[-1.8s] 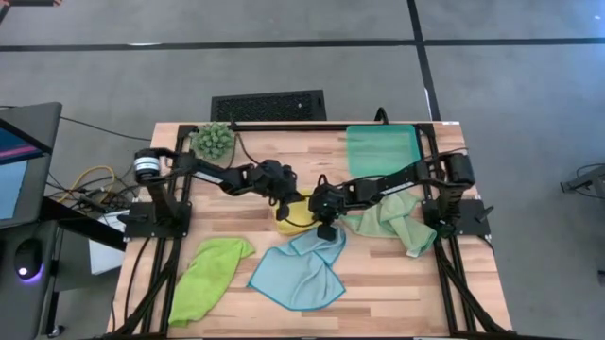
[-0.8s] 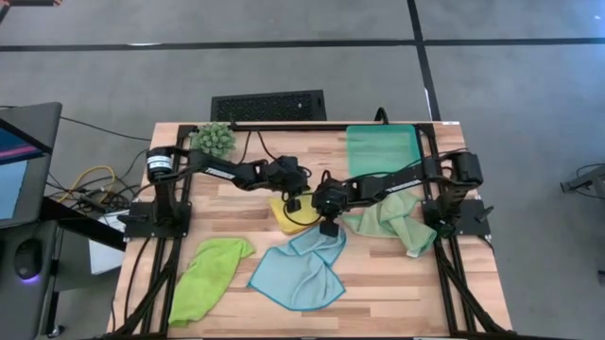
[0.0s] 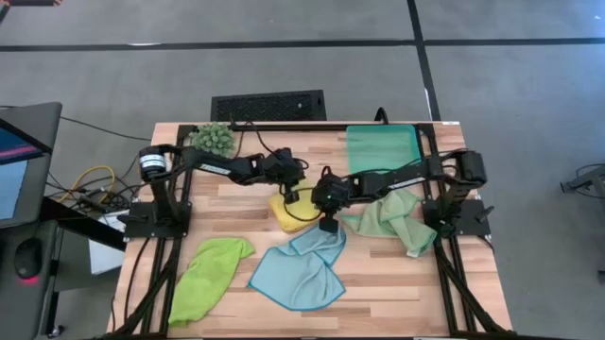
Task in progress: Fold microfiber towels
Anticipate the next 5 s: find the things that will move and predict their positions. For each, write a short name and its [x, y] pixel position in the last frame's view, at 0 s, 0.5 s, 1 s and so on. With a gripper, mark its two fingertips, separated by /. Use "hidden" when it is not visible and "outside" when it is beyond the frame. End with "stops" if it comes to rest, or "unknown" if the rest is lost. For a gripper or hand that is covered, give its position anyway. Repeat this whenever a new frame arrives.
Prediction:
yellow microfiber towel: [296, 210] [297, 208] [297, 208] [296, 208] [295, 207] [293, 204] [293, 202] [293, 200] [293, 198] [292, 192] [291, 191]
robot's left gripper: [305, 177]/[305, 177] [286, 181]/[286, 181] [278, 192]/[278, 192] [280, 201]/[280, 201] [278, 199]/[278, 199] [273, 199]/[273, 199] [276, 193]/[276, 193] [299, 175]/[299, 175] [298, 174]/[298, 174] [290, 163]/[290, 163] [278, 163]/[278, 163]
robot's right gripper: [315, 208]/[315, 208] [312, 190]/[312, 190] [302, 187]/[302, 187] [300, 189]/[300, 189] [303, 185]/[303, 185] [307, 206]/[307, 206] [303, 188]/[303, 188] [315, 198]/[315, 198] [320, 195]/[320, 195] [314, 181]/[314, 181] [304, 196]/[304, 196]

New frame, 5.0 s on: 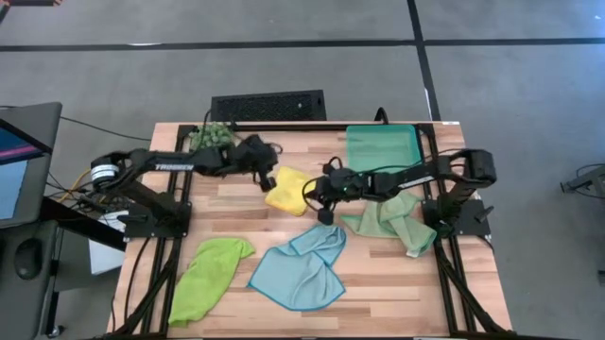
yellow microfiber towel: [291, 191] [292, 191] [292, 191] [293, 191] [295, 191] [295, 191] [297, 192] [299, 190] [303, 182] [302, 185] [296, 172]
robot's left gripper: [278, 163]/[278, 163] [274, 194]/[274, 194] [272, 199]/[272, 199] [271, 202]/[271, 202] [275, 199]/[275, 199] [274, 201]/[274, 201] [292, 195]/[292, 195] [310, 185]/[310, 185] [312, 179]/[312, 179] [297, 177]/[297, 177] [286, 161]/[286, 161]
robot's right gripper: [304, 196]/[304, 196] [294, 205]/[294, 205] [298, 212]/[298, 211] [294, 209]/[294, 208] [297, 206]/[297, 206] [299, 210]/[299, 210] [302, 206]/[302, 206] [318, 202]/[318, 202] [320, 203]/[321, 202] stops

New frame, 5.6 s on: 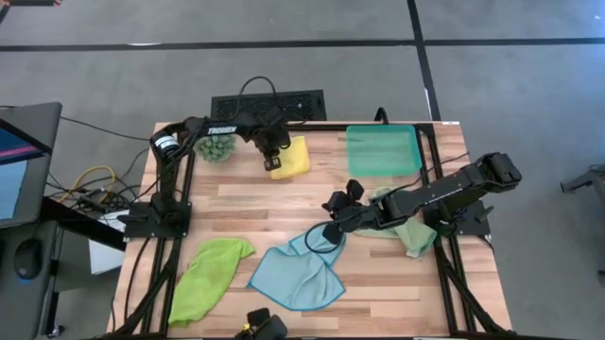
robot's left gripper: [277, 156]/[277, 156] [282, 168]/[282, 168] [271, 167]/[271, 167] [273, 165]/[273, 165] [271, 169]/[271, 169] [265, 178]/[265, 178] [282, 222]/[282, 222] [291, 246]/[292, 248] [294, 234]/[299, 245] [289, 236]/[295, 246] [292, 240]/[296, 247]
robot's right gripper: [323, 206]/[323, 206] [325, 207]/[325, 206] [327, 208]/[327, 208] [326, 209]/[326, 208] [326, 209]/[326, 209] [326, 217]/[326, 216] [327, 225]/[327, 225] [330, 240]/[330, 240] [339, 259]/[340, 259] stops

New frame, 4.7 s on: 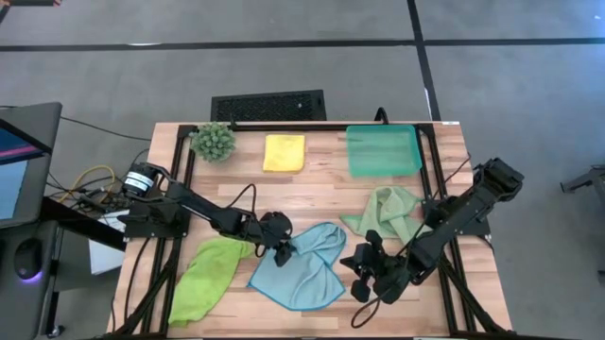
blue microfiber towel: [302, 270] [302, 270] [301, 268] [300, 265] [299, 264] [299, 264] [299, 264] [298, 262] [298, 222] [294, 196] [295, 224]
robot's left gripper: [292, 238]/[297, 248] [293, 242]/[295, 245] [296, 234]/[296, 234] [283, 213]/[283, 213] [283, 209]/[283, 209] [283, 210]/[283, 210] [283, 211]/[283, 211] [277, 211]/[277, 211] [253, 182]/[253, 182] [224, 163]/[224, 163] [234, 245]/[234, 245]
robot's right gripper: [341, 262]/[341, 262] [341, 262]/[341, 262] [343, 260]/[343, 260] [330, 265]/[336, 260] [327, 262]/[332, 259] [325, 262]/[330, 260] [324, 258]/[330, 256] [328, 261]/[328, 261] [348, 213]/[348, 213] [354, 153]/[354, 153] [360, 250]/[360, 250]

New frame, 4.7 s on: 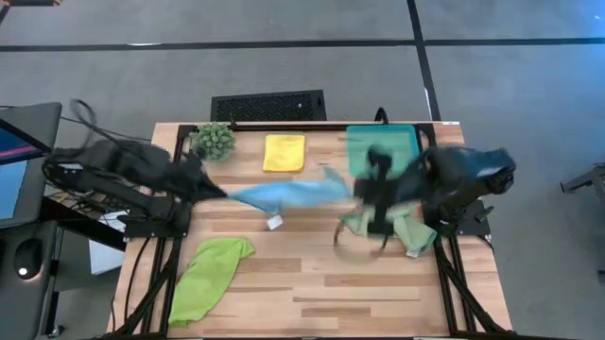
blue microfiber towel: [291, 195] [297, 243] [284, 253] [292, 262] [295, 236] [292, 216] [292, 223] stops
robot's left gripper: [228, 196]/[228, 196] [235, 236]/[235, 236] [202, 231]/[202, 231] [204, 268]/[204, 268] [249, 193]/[249, 193] [246, 195]/[246, 195] [246, 227]/[246, 227] [248, 238]/[248, 238] [251, 246]/[251, 246] [247, 250]/[247, 250] [247, 251]/[247, 253]
robot's right gripper: [356, 201]/[356, 201] [362, 250]/[362, 250] [366, 256]/[366, 256] [374, 243]/[374, 243] [347, 179]/[347, 179] [342, 184]/[342, 184] [348, 210]/[348, 210] [343, 224]/[343, 224] [344, 234]/[344, 234] [347, 240]/[347, 240] [348, 247]/[349, 244]

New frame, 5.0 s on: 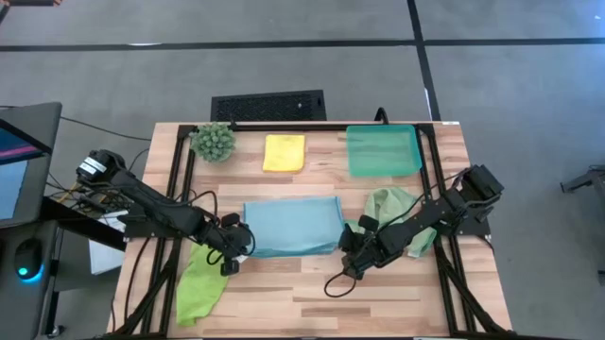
robot's left gripper: [247, 251]/[247, 253] [251, 235]/[252, 239] [248, 197]/[250, 204] [244, 200]/[248, 212] [248, 207]/[248, 207] [254, 207]/[254, 207] [254, 212]/[254, 212] [253, 212]/[253, 212] stops
robot's right gripper: [348, 247]/[349, 244] [349, 242]/[352, 233] [336, 218]/[341, 207] [335, 218]/[339, 207] [326, 226]/[330, 215] [324, 196]/[329, 191] [331, 198]/[335, 195] [335, 196]/[336, 195] [337, 191]/[337, 191] [333, 198]/[340, 191] [335, 197]/[338, 194]

